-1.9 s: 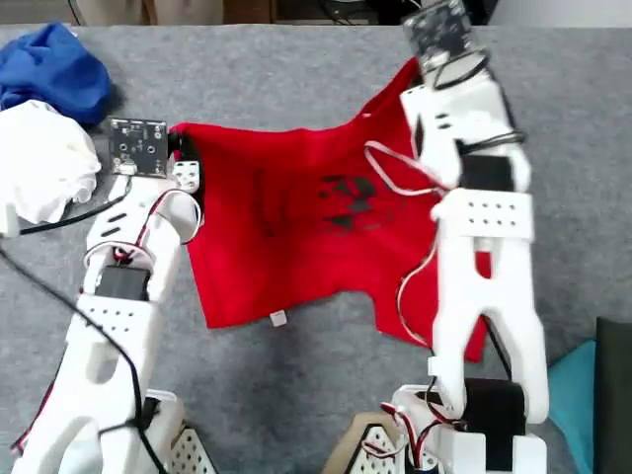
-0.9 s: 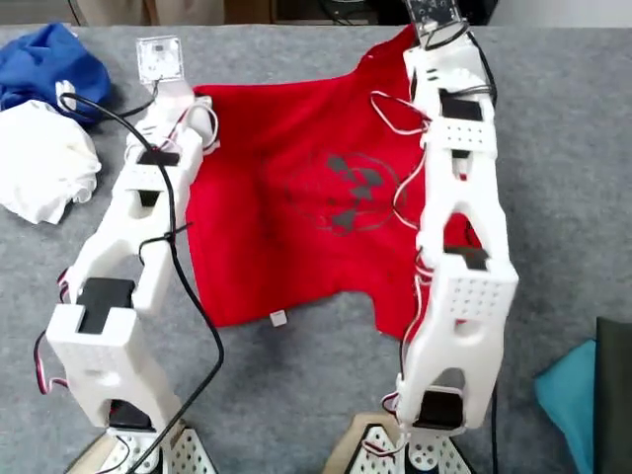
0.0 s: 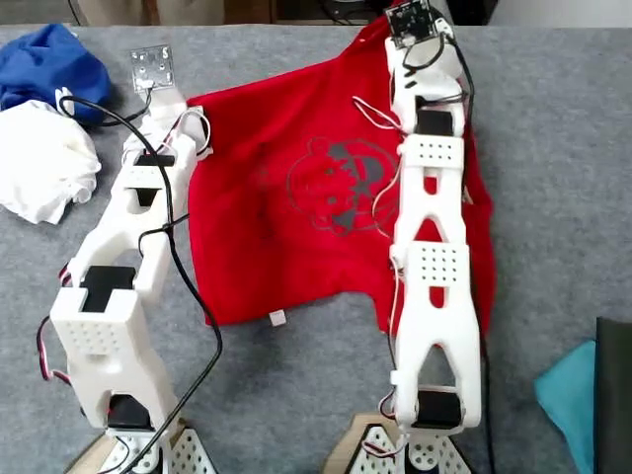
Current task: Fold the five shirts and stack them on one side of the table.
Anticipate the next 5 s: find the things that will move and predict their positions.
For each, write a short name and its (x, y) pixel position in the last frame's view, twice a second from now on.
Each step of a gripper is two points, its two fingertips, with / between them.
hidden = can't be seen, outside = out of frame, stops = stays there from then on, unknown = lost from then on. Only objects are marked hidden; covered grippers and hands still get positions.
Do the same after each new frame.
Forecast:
red shirt: (353, 195) (350, 193) (351, 197) (352, 208) (352, 222) (352, 227) (352, 233) (353, 241) (354, 246) stops
left gripper: (184, 105)/(190, 106) (180, 84)/(186, 85) (184, 100)/(190, 101) (197, 145)/(203, 146) (212, 192)/(218, 193) (210, 210)/(216, 211) (204, 223)/(210, 224) (202, 244)/(208, 245) (204, 264)/(210, 265) (205, 279)/(211, 280) (207, 290)/(216, 291)
right gripper: (401, 39)/(407, 39) (401, 39)/(407, 39) (410, 42)/(416, 41) (433, 66)/(439, 65) (462, 103)/(467, 102) (470, 123)/(476, 122) (468, 168)/(474, 167) (477, 232)/(483, 231) (480, 285)/(486, 284) (477, 309)/(483, 308) (476, 313)/(483, 312)

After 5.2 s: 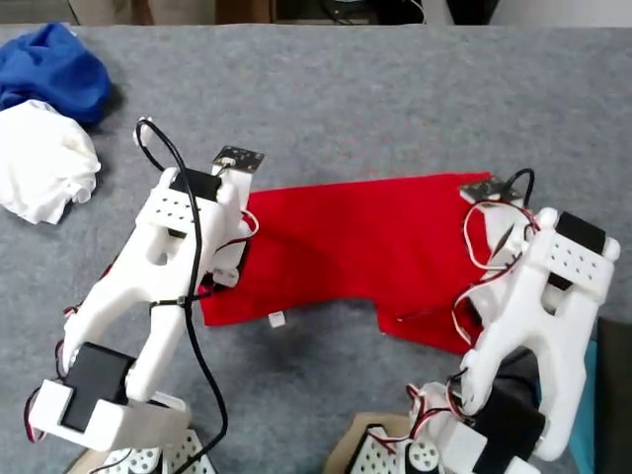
left gripper: (209, 292)/(219, 294) (210, 300)/(230, 307) (213, 243)/(237, 243) (212, 227)/(236, 225) (208, 233)/(227, 232) (210, 240)/(228, 239) (214, 246)/(231, 246) (217, 272)/(232, 273) (221, 304)/(233, 307) (229, 288)/(238, 291) (233, 244)/(240, 246)
right gripper: (476, 316)/(484, 314) (470, 317)/(489, 305) (435, 267)/(453, 254) (407, 206)/(428, 199) (413, 186)/(432, 183) (419, 183)/(436, 180) (424, 180)/(440, 178) (438, 169)/(454, 167) (455, 155)/(471, 154) (457, 164)/(473, 163) (450, 186)/(466, 185)

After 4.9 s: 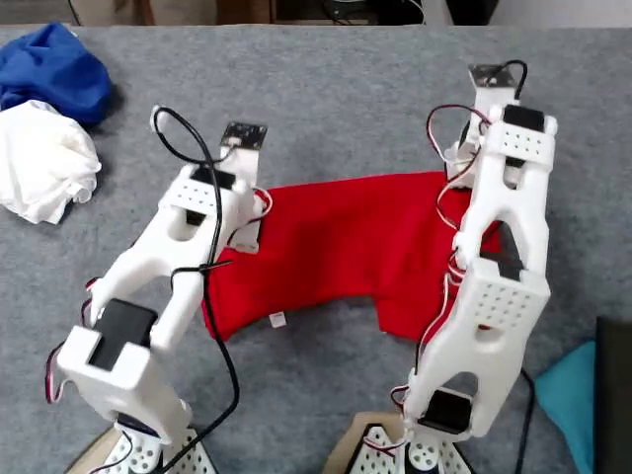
left gripper: (237, 250)/(244, 252) (216, 222)/(225, 223) (210, 215)/(231, 216) (199, 229)/(223, 229) (137, 270)/(165, 270) (101, 308)/(129, 306) (100, 317)/(127, 316) (99, 294)/(126, 292) (97, 272)/(124, 268) (97, 264)/(122, 258) (92, 262)/(118, 255)
right gripper: (450, 185)/(467, 184) (446, 192)/(463, 190) (460, 161)/(478, 158) (447, 199)/(466, 189) (440, 281)/(457, 264) (429, 373)/(441, 353) (427, 375)/(434, 352) (429, 357)/(433, 334) (429, 357)/(431, 333) (428, 364)/(428, 338) (427, 367)/(427, 341)

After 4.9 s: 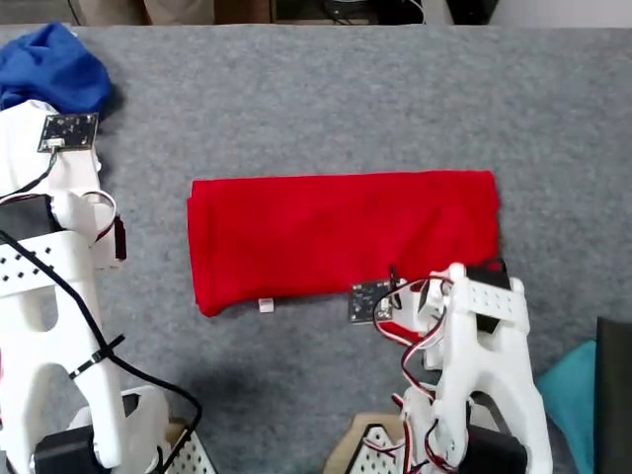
left gripper: (97, 264)/(122, 258) (74, 256)/(98, 246) (74, 256)/(98, 246) (74, 256)/(98, 246) (71, 256)/(95, 246) (58, 257)/(81, 245) (55, 257)/(78, 245) stops
right gripper: (428, 367)/(428, 341) (426, 367)/(426, 342) (425, 367)/(426, 348) (429, 355)/(430, 342) (439, 321)/(440, 312) (442, 294)/(443, 285) (446, 259)/(447, 248) (441, 264)/(442, 248) (433, 337)/(433, 316) (426, 380)/(424, 352) (426, 381)/(424, 352)

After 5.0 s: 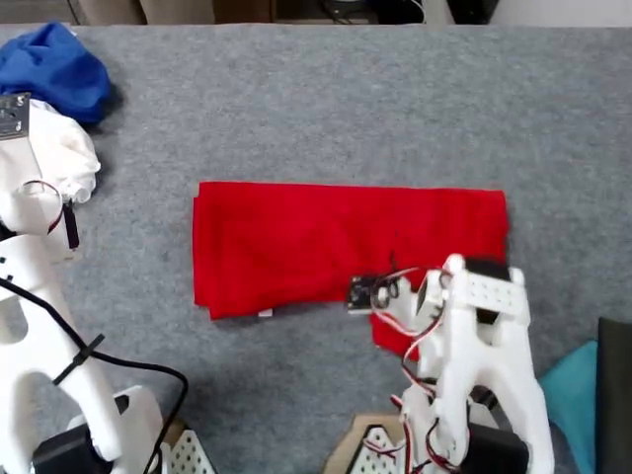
red shirt: (354, 255) (354, 255) (355, 261) (357, 269) (356, 265) stops
left gripper: (54, 259)/(76, 248) (54, 259)/(76, 247) (54, 259)/(76, 247) (54, 259)/(76, 247) (54, 259)/(76, 247) (54, 259)/(76, 247) (54, 259)/(76, 247) (54, 257)/(77, 246) (96, 244)/(125, 237) (156, 242)/(193, 238) (184, 254)/(223, 251)
right gripper: (426, 381)/(424, 352) (423, 380)/(422, 353) (421, 382)/(421, 363) (420, 384)/(420, 375) (428, 341)/(428, 333) (435, 299)/(436, 291) (438, 273)/(439, 264) (436, 287)/(438, 272) (431, 291)/(443, 275) (427, 291)/(448, 276) (427, 293)/(450, 277)

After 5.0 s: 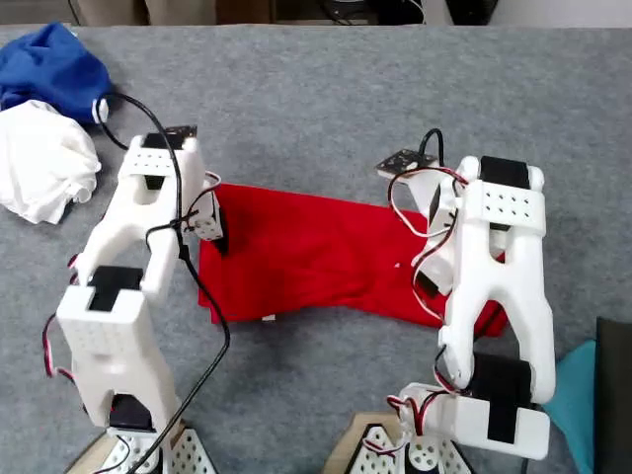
red shirt: (357, 262) (357, 262) (299, 250) (239, 236) (257, 238) (289, 242) (305, 243) (315, 244) stops
left gripper: (185, 255)/(224, 252) (195, 249)/(228, 247) (154, 230)/(170, 228) (99, 216)/(108, 213) (172, 219)/(181, 219) (275, 211)/(283, 213) (330, 225)/(337, 227) (370, 235)/(377, 238) (378, 235)/(387, 239) (299, 193)/(310, 195) (255, 173)/(268, 175)
right gripper: (427, 293)/(450, 277) (427, 293)/(450, 277) (427, 293)/(450, 277) (427, 293)/(450, 277) (430, 294)/(454, 279) (481, 305)/(505, 294) (505, 317)/(531, 309) (518, 323)/(544, 317) (517, 322)/(542, 316) (490, 308)/(514, 299) (449, 280)/(472, 268)

